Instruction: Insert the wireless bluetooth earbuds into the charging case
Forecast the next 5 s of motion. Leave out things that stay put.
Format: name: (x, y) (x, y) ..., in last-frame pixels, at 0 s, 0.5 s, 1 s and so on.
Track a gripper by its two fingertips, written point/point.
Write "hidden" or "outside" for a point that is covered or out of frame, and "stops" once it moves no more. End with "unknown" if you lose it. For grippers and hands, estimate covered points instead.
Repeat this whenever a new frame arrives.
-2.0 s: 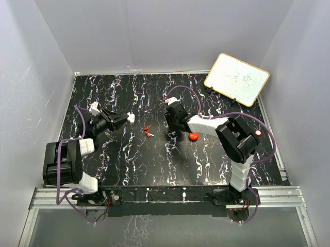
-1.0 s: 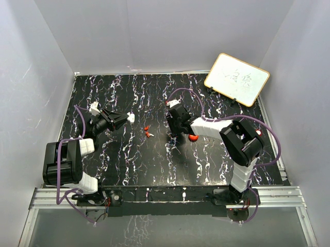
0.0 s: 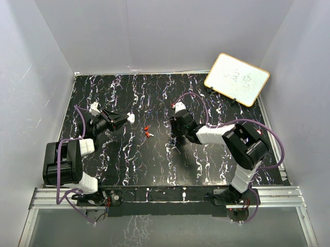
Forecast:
white charging case: (131, 118) (135, 117) (138, 116) (142, 116) (149, 115) (152, 115) hidden hidden hidden hidden hidden
robot's left gripper: (128, 118)/(128, 116) (128, 118)/(128, 116) (128, 118)/(128, 116) (139, 116)/(139, 113) (149, 114)/(149, 112) stops
robot's right gripper: (172, 130)/(176, 129) (172, 130)/(175, 129) (173, 129)/(175, 128) (166, 115)/(168, 114) (158, 107)/(161, 106) (157, 108)/(160, 107) (156, 108)/(158, 106) (155, 108)/(157, 107) stops

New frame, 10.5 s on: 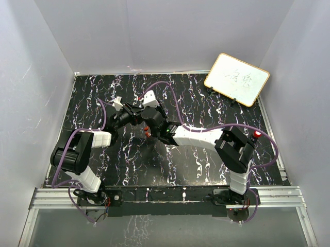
robot's right gripper: (153, 109)/(157, 107) (153, 108)/(158, 107) (153, 109)/(158, 107) (170, 100)/(179, 98) (181, 111)/(190, 111) (179, 114)/(188, 114) (177, 113)/(185, 113) (178, 113)/(182, 113) (176, 115)/(180, 115) (172, 127)/(174, 126) (168, 127)/(175, 123)

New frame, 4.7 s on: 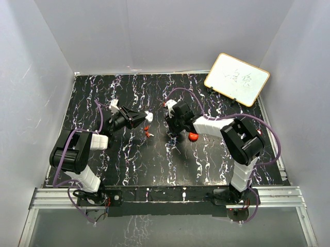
robot's right gripper: (170, 130)/(174, 128) (166, 121)/(174, 118) (168, 134)/(176, 131) (165, 138)/(172, 135) (163, 136)/(170, 133) (165, 131)/(172, 129) (169, 127)/(176, 125) stops

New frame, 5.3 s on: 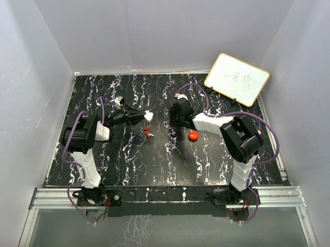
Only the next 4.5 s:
white charging case: (148, 116) (148, 116) (148, 116) (148, 116) (148, 116) (149, 115) (151, 116) (153, 117) (156, 118) (159, 117)
white earbud: (149, 118) (149, 118) (149, 117) (149, 117) (149, 117) (149, 117) (151, 117) (154, 119) (157, 119) (159, 119)
robot's left gripper: (147, 115)/(146, 113) (146, 115)/(146, 113) (146, 115)/(146, 113) (146, 115)/(146, 113) (146, 115)/(146, 113) (146, 115)/(146, 113) (151, 116)/(151, 114) (151, 117)/(151, 114) (155, 117)/(154, 115) (157, 116)/(157, 114)
robot's right gripper: (170, 124)/(175, 124) (168, 125)/(174, 125) (169, 124)/(173, 124) (170, 125)/(173, 125) (171, 124)/(173, 124) (172, 116)/(175, 116) (173, 110)/(175, 110) (174, 111)/(176, 111) (171, 111)/(173, 111) (164, 109)/(166, 108)

